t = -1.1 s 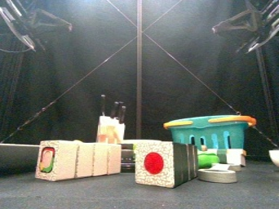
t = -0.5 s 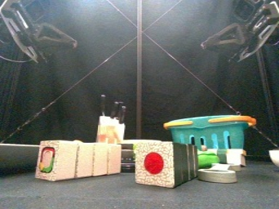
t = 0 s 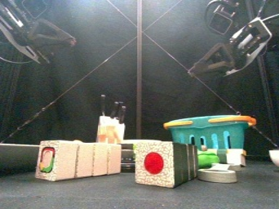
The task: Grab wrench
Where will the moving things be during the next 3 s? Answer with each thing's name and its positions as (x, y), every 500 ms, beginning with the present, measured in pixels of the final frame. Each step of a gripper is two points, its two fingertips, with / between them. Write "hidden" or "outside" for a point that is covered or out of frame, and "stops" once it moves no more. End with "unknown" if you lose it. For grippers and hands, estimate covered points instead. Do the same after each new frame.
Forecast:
gray toy wrench: (220, 172) (220, 172) (220, 172) (220, 172) (218, 171) (225, 171) (229, 159)
green toy sushi roll: (166, 164) (166, 164) (166, 164) (166, 164) (165, 164) (154, 163) (148, 162)
left gripper: (75, 43)/(74, 40) (75, 50)/(74, 47) (75, 51)/(74, 48) (73, 53)/(72, 50) (73, 56)/(72, 53) stops
right gripper: (189, 72)/(191, 75) (202, 112)/(209, 114) (214, 141)/(228, 141) (207, 160)/(230, 165) (213, 167)/(236, 176) (222, 169)/(241, 175) (225, 159)/(239, 163)

